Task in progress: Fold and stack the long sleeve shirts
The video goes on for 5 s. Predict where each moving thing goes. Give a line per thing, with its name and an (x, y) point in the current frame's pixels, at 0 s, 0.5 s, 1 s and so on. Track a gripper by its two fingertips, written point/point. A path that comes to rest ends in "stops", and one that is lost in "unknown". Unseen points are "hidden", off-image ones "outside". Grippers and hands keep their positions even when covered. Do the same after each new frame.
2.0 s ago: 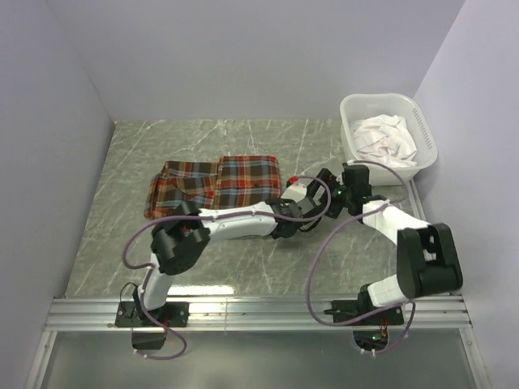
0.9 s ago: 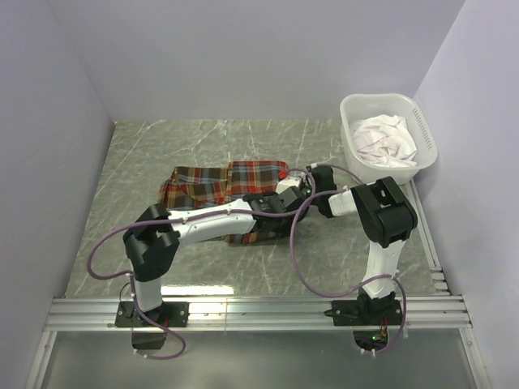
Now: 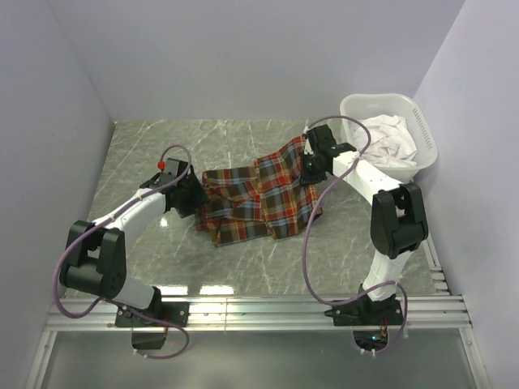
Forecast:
red plaid long sleeve shirt: (260, 196) (261, 197) (251, 198) (245, 199) stops
robot's left gripper: (196, 211)/(210, 202) (211, 213)/(217, 209) (216, 216)/(218, 214) (217, 216)/(219, 214) (218, 216)/(220, 214) (218, 216)/(219, 214) (217, 217)/(219, 215) (211, 221)/(216, 215) (213, 200)/(223, 191) (242, 230)/(245, 228) (226, 235)/(233, 230)
robot's right gripper: (302, 184)/(302, 184) (295, 170)/(296, 170) (266, 185)/(267, 185) (246, 198)/(246, 198) (239, 195)/(240, 194) (229, 206)/(237, 202) (229, 199)/(229, 199) (220, 204)/(232, 201) (251, 184)/(261, 184) (261, 214)/(267, 216) (265, 220)/(271, 223)

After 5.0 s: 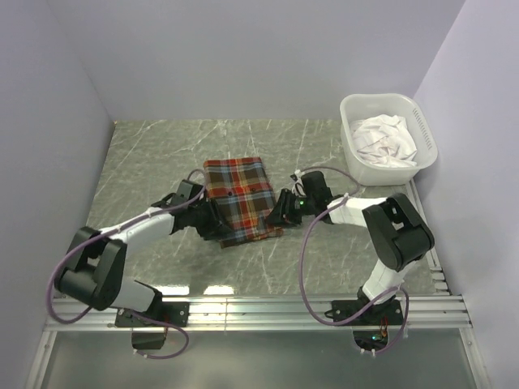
robot's left gripper: (226, 235)/(233, 230) (222, 190)/(229, 183) (213, 196)/(223, 183) (214, 163)/(223, 152) (212, 169)/(221, 157) (215, 172)/(228, 161) (223, 235)/(230, 231) (194, 226)/(208, 213) (204, 212)/(216, 203) (206, 195)/(216, 190) (193, 167)/(215, 157)
robot's right gripper: (265, 220)/(271, 223) (248, 179)/(255, 183) (254, 189)/(262, 194) (243, 141)/(249, 147) (246, 158)/(252, 166) (256, 165)/(262, 170) (261, 219)/(266, 222) (272, 217)/(279, 219) (277, 209)/(287, 210) (257, 226)/(259, 226) (218, 226)/(230, 223)

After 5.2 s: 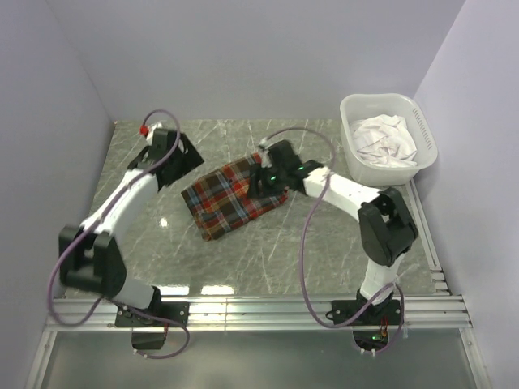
red plaid long sleeve shirt: (234, 196) (230, 197) (227, 199) (225, 199) (225, 199) (225, 199) (225, 199) (225, 199) (230, 200) (250, 192) (270, 184)
robot's left gripper: (179, 176)/(201, 162) (197, 232)/(214, 219) (190, 215)/(195, 211) (187, 192)/(213, 185) (244, 215)/(265, 227) (253, 222)/(266, 235) (258, 226)/(258, 226) (261, 222)/(261, 222) (264, 222)/(264, 222) (262, 221)/(283, 230) (209, 182)/(237, 181)
robot's right gripper: (247, 198)/(261, 196) (275, 188)/(289, 188) (271, 210)/(271, 210) (265, 201)/(282, 206) (294, 203)/(311, 213) (298, 205)/(314, 216) (291, 202)/(303, 216) (266, 198)/(275, 213) (251, 198)/(259, 210) (261, 207)/(261, 207) (285, 191)/(285, 191)

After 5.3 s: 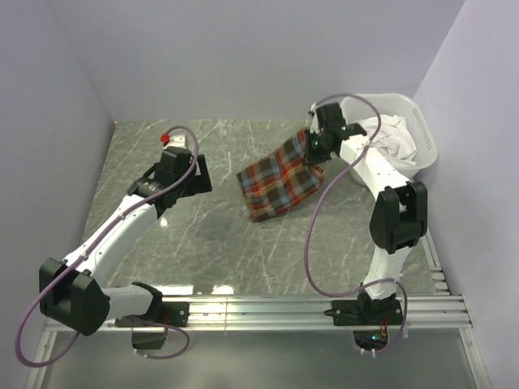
red plaid long sleeve shirt: (281, 179) (283, 176) (276, 181) (270, 185) (267, 187) (266, 187) (267, 188) stops
robot's left gripper: (180, 187)/(207, 182) (166, 194)/(192, 187) (156, 193)/(181, 183) (150, 192)/(175, 180) (150, 186)/(173, 172) (194, 194)/(212, 181) (225, 181)/(230, 178) (222, 203)/(225, 200) (207, 198)/(217, 188) (213, 199)/(219, 193) (219, 197)/(219, 197)
robot's right gripper: (305, 163)/(305, 163) (314, 133)/(314, 133) (263, 195)/(263, 195) (241, 214)/(245, 203) (238, 214)/(245, 205) (249, 210)/(256, 208) (243, 218)/(250, 217) (251, 231)/(258, 230) (235, 192)/(244, 188) (228, 201)/(236, 196) (227, 201)/(235, 195)

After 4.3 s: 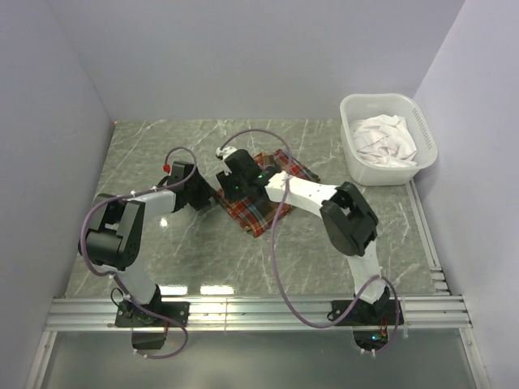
red plaid long sleeve shirt: (267, 191) (267, 191) (268, 192) (268, 194) (268, 194) (268, 194) (268, 194) (265, 195) (261, 197) (260, 197) (254, 192)
robot's left gripper: (210, 201)/(218, 194) (218, 197)/(218, 197) (222, 203)/(222, 203) (222, 207)/(222, 207) (222, 207)/(222, 207) (222, 207)/(222, 207) (222, 208)/(222, 208) (222, 209)/(222, 209) (200, 216)/(213, 201) (235, 199)/(236, 198) (217, 191)/(217, 190)
robot's right gripper: (227, 197)/(235, 192) (227, 201)/(236, 195) (225, 197)/(234, 192) (222, 202)/(231, 198) (228, 205)/(234, 202) (230, 201)/(230, 201) (227, 199)/(227, 199) (221, 207)/(221, 206) (231, 189)/(242, 185) (255, 213)/(262, 214) (231, 230)/(237, 232)

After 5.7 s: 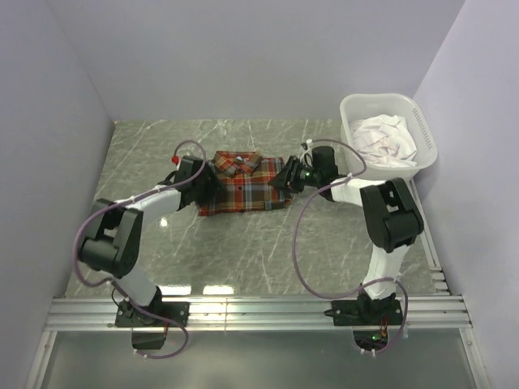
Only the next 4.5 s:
red plaid long sleeve shirt: (244, 184) (244, 184) (244, 184) (244, 181) (230, 170) (190, 153) (152, 139) stops
robot's left gripper: (213, 198)/(226, 188) (202, 204)/(217, 185) (230, 224)/(241, 202) (242, 213)/(250, 197) (234, 194)/(234, 194) (176, 175)/(176, 175) (150, 163)/(150, 156) (139, 176)/(146, 152) (98, 172)/(125, 155) (95, 212)/(125, 194)
robot's right gripper: (268, 184)/(273, 187) (281, 189)/(287, 193) (300, 179)/(317, 186) (305, 190)/(322, 195) (308, 192)/(326, 196) (310, 192)/(329, 195) (312, 189)/(331, 192) (331, 181)/(356, 187) (377, 184)/(407, 195) (398, 205)/(428, 217)

